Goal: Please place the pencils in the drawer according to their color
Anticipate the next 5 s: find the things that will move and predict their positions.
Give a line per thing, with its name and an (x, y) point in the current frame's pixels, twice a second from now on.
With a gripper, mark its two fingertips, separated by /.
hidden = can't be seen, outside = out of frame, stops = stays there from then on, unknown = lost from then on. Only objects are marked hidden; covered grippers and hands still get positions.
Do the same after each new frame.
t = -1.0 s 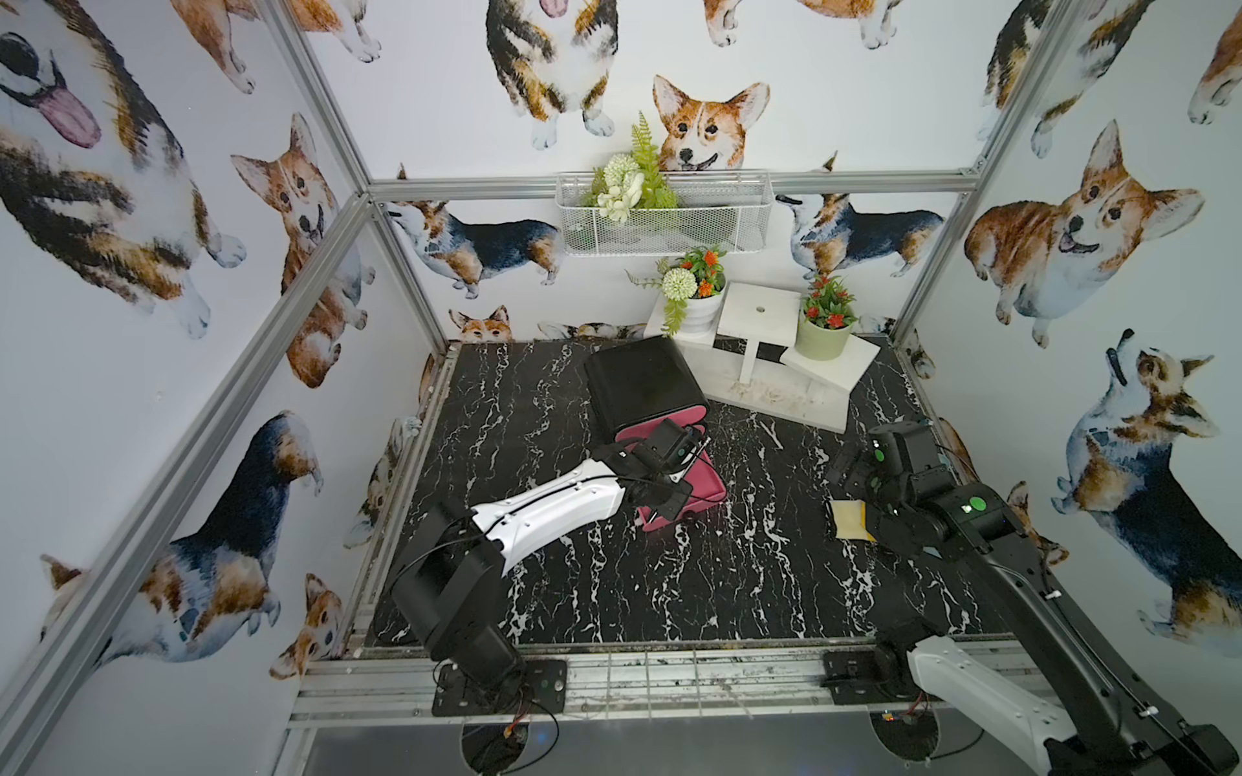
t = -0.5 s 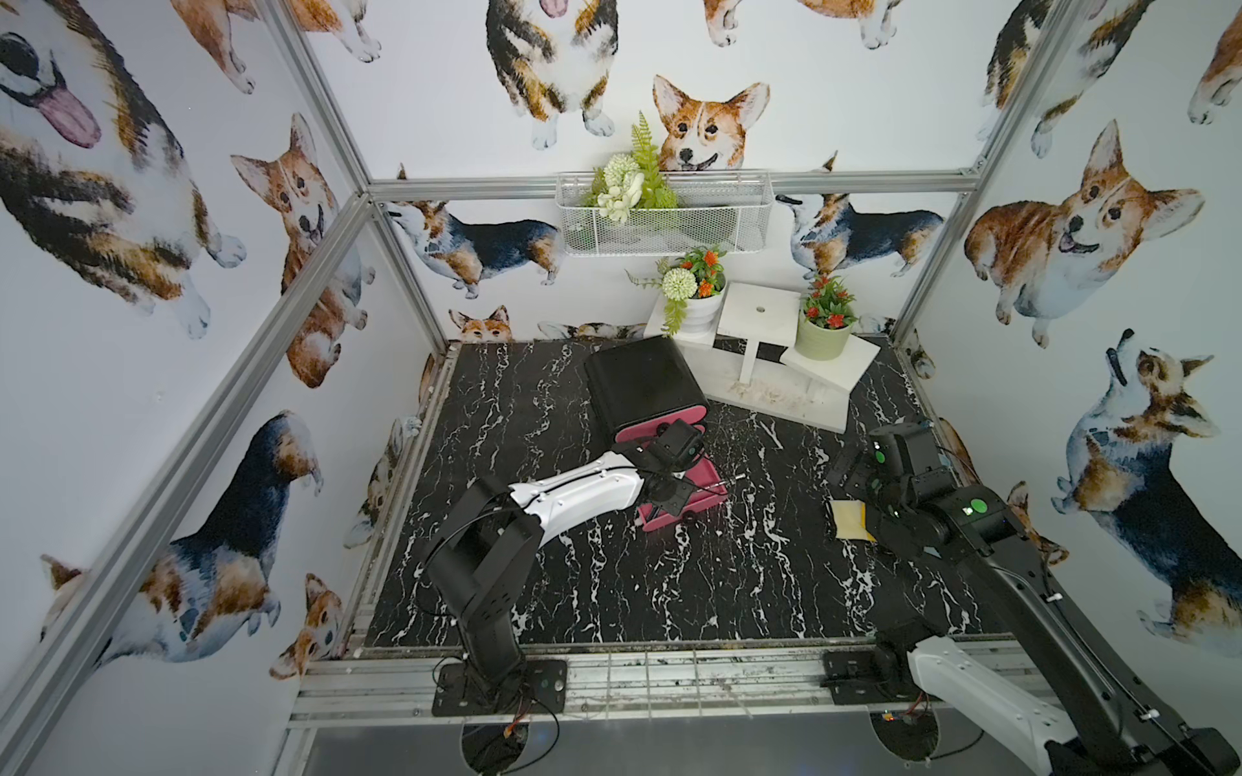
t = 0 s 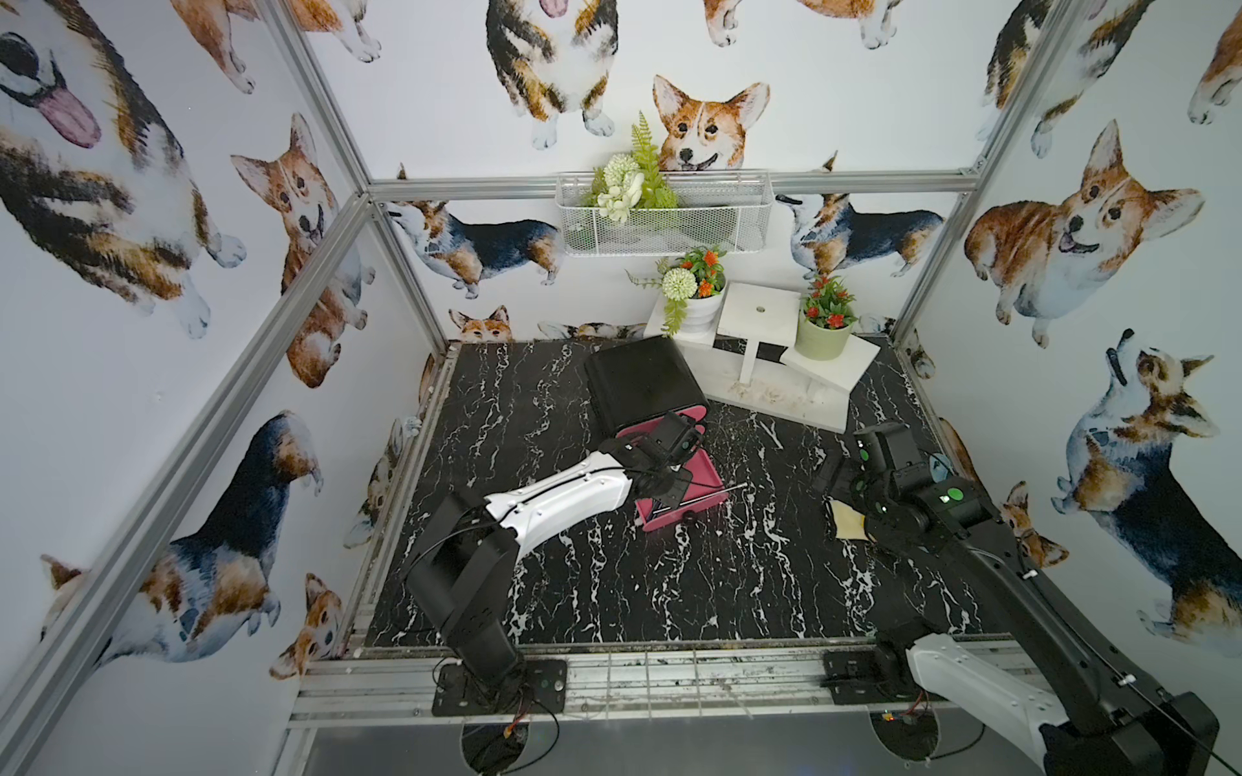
dark pencil: (699, 499) (699, 499) (693, 497) (688, 495) (685, 493) (682, 492) (677, 491) (671, 487) stops
left gripper: (697, 452)/(681, 442) (656, 466)/(637, 456) (605, 479)/(584, 469) (575, 488)/(554, 479) stops
right gripper: (813, 491)/(827, 469) (765, 497)/(772, 483) (745, 481)/(748, 467) (728, 464)/(726, 449) (720, 451)/(715, 435) (732, 456)/(729, 442) (712, 454)/(706, 440) (708, 452)/(702, 440) (706, 454)/(701, 443) (701, 462)/(698, 452) (698, 478)/(696, 468)

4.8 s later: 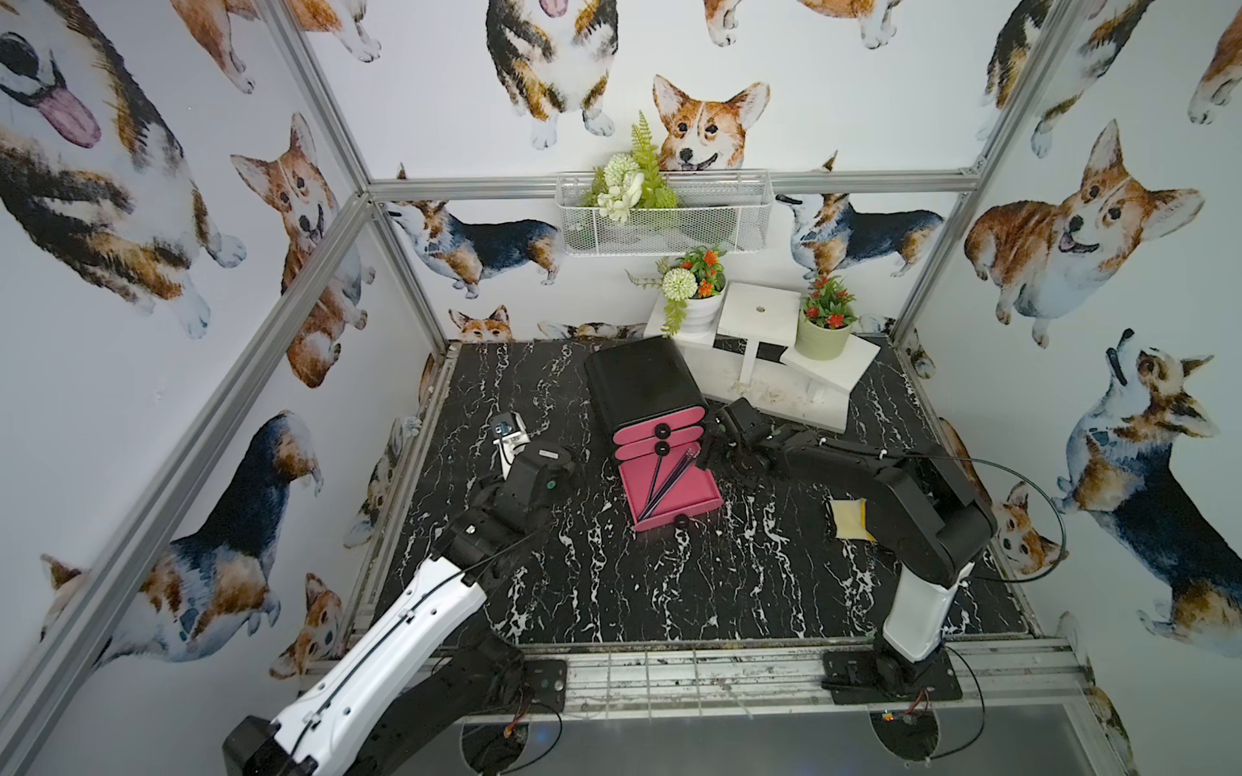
pink drawer: (670, 487) (670, 487) (670, 487) (664, 472) (654, 446) stops
left gripper: (574, 485)/(553, 475) (575, 480)/(554, 470) (576, 475)/(555, 466) (571, 476)/(550, 467) (563, 479)/(541, 471) (560, 482)/(538, 475) (549, 476)/(527, 469) (524, 463)/(499, 460) (525, 472)/(500, 469) (531, 472)/(508, 468) (538, 464)/(520, 458)
right gripper: (699, 468)/(697, 458) (698, 493)/(696, 483) (697, 518)/(695, 508) (691, 510)/(689, 501) (681, 481)/(679, 471) (678, 470)/(676, 460) (711, 460)/(711, 446) (814, 448)/(818, 427) (836, 469)/(843, 450) (843, 483)/(851, 466) (833, 487)/(840, 469)

